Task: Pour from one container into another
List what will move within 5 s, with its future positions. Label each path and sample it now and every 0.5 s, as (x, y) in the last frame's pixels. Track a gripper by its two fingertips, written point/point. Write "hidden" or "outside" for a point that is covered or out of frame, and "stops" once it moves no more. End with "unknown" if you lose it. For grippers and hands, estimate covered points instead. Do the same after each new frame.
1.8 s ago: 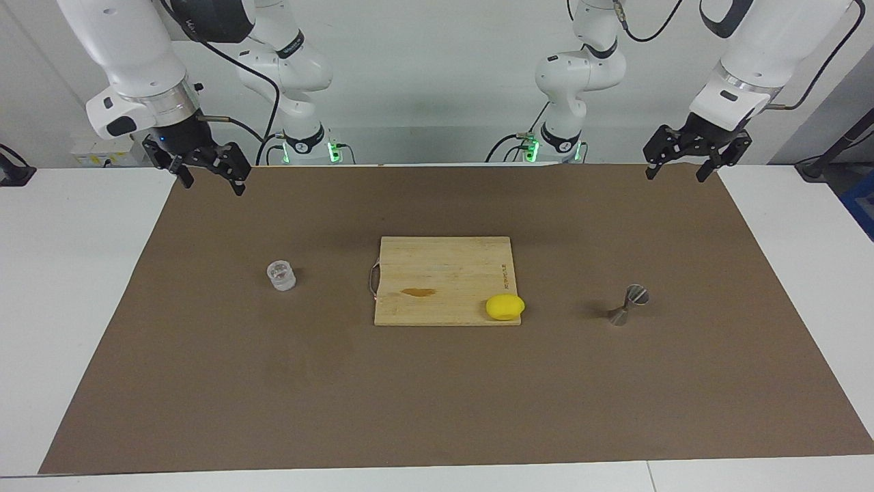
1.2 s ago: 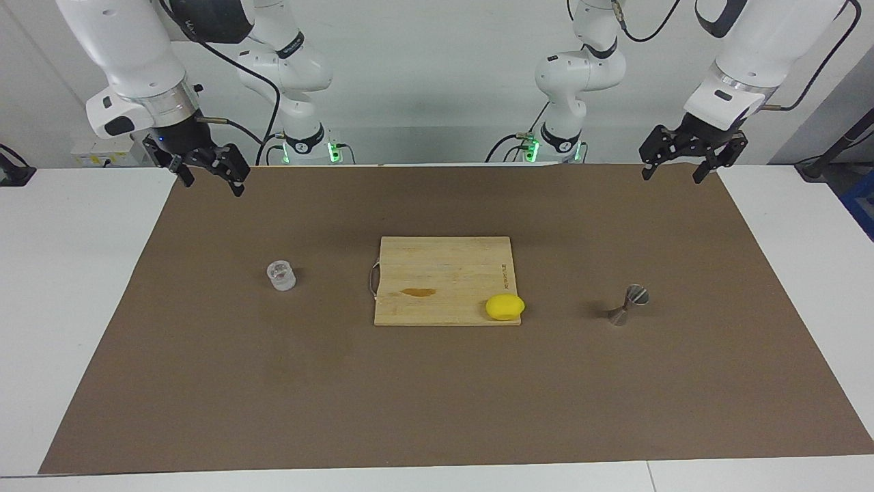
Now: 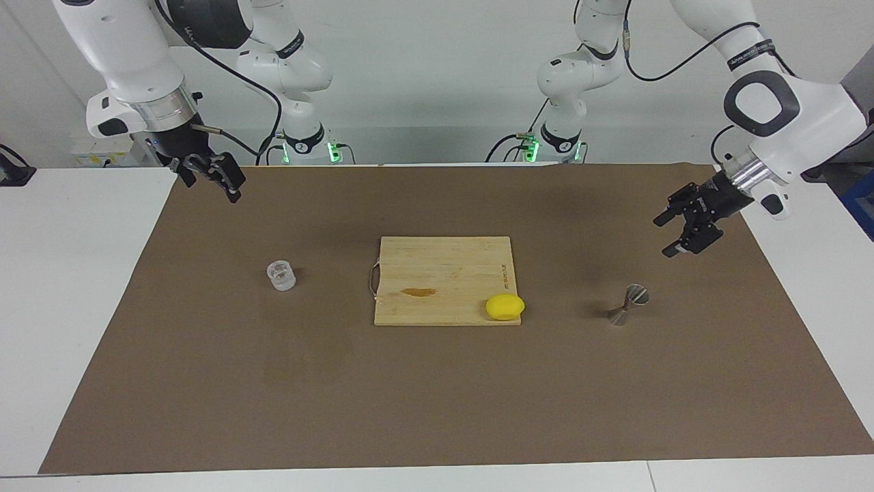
metal jigger: (630, 305) (630, 305) (630, 305) (630, 305) (630, 305) (630, 305) (629, 305) (629, 305) (628, 306) (594, 303) (546, 300)
robot's left gripper: (667, 253)/(658, 225) (685, 287)/(648, 257) (674, 289)/(637, 263) (662, 298)/(626, 274) (662, 305)/(622, 284) (658, 307)/(622, 288) (654, 308)/(624, 292) (653, 308)/(625, 293) (649, 307)/(628, 296) (624, 310)/(603, 297) (565, 306)/(545, 291)
robot's right gripper: (193, 184)/(234, 198) (213, 189)/(229, 219) (232, 204)/(229, 239) (235, 234)/(228, 268) (245, 254)/(239, 287) (260, 269)/(256, 300) (270, 263)/(267, 294) (277, 264)/(274, 295) (287, 264)/(285, 295) stops

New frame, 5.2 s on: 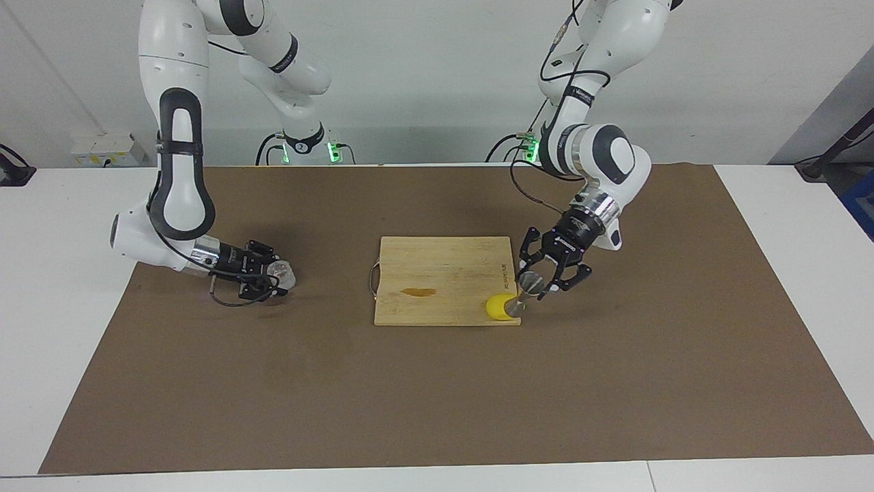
small clear glass cup: (281, 276) (280, 276) (276, 274) (271, 270) (283, 264) (295, 262) (304, 267) (325, 274) (354, 274) (379, 270) (388, 266)
metal jigger: (523, 294) (452, 265) (422, 263) (420, 289) (406, 282) stops
robot's left gripper: (543, 299)/(522, 283) (464, 270)/(446, 253) (431, 276)/(415, 259) (426, 297)/(412, 281) (408, 287)/(396, 271) (409, 286)/(398, 269) (422, 290)/(401, 261) (437, 275)/(414, 247) (501, 288)/(473, 265) (564, 301)/(548, 282) (614, 299)/(620, 281)
robot's right gripper: (288, 268)/(287, 293) (289, 273)/(288, 289) (286, 272)/(284, 289) (280, 269)/(278, 286) (291, 261)/(289, 279) (303, 260)/(300, 279) (310, 267)/(304, 286) (334, 272)/(328, 292) (362, 275)/(356, 295) (384, 271)/(381, 290) (388, 268)/(387, 287)

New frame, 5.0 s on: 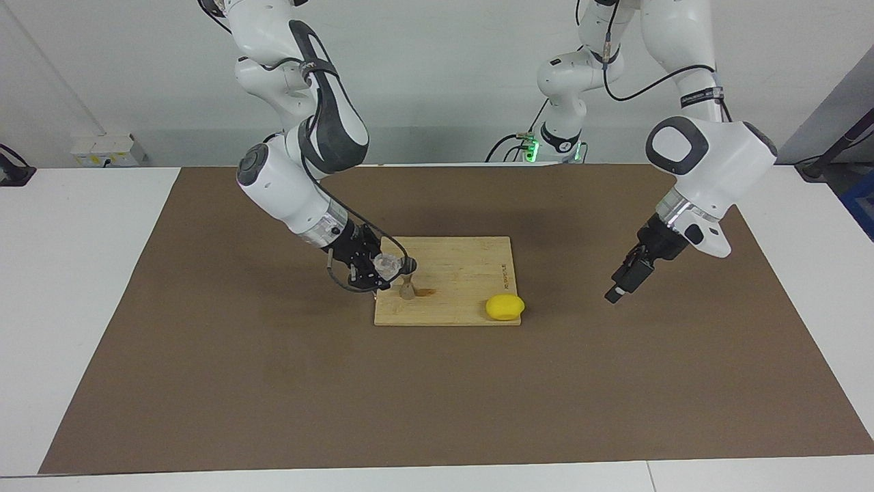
small clear glass cup: (388, 267) (393, 263) (392, 263) (390, 265) (389, 264) (382, 265) (352, 269) (311, 276) (282, 282) stops
robot's left gripper: (611, 299)/(615, 282) (658, 266)/(681, 254) (675, 201)/(716, 193) (681, 171)/(728, 167) (671, 176)/(717, 174) (677, 165)/(721, 163) stops
robot's right gripper: (388, 269)/(387, 287) (390, 266)/(392, 284) (387, 266)/(392, 282) (381, 268)/(387, 284) (382, 267)/(387, 283) (378, 268)/(381, 285) (359, 270)/(359, 288) (310, 276)/(308, 294) (288, 280)/(287, 298) stops

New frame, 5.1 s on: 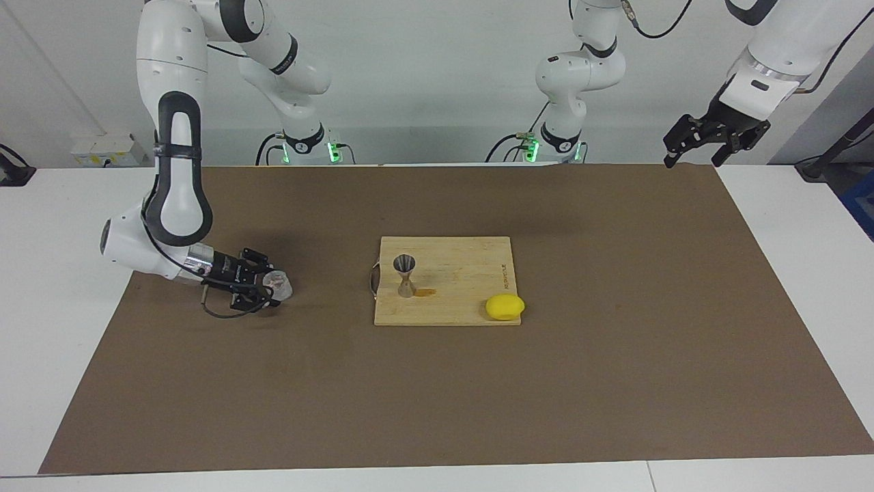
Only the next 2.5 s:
robot's right gripper: (281, 277)/(279, 304) (248, 274)/(245, 305) (249, 261)/(266, 285) (250, 265)/(287, 272) (208, 229)/(254, 234) (182, 181)/(231, 186)

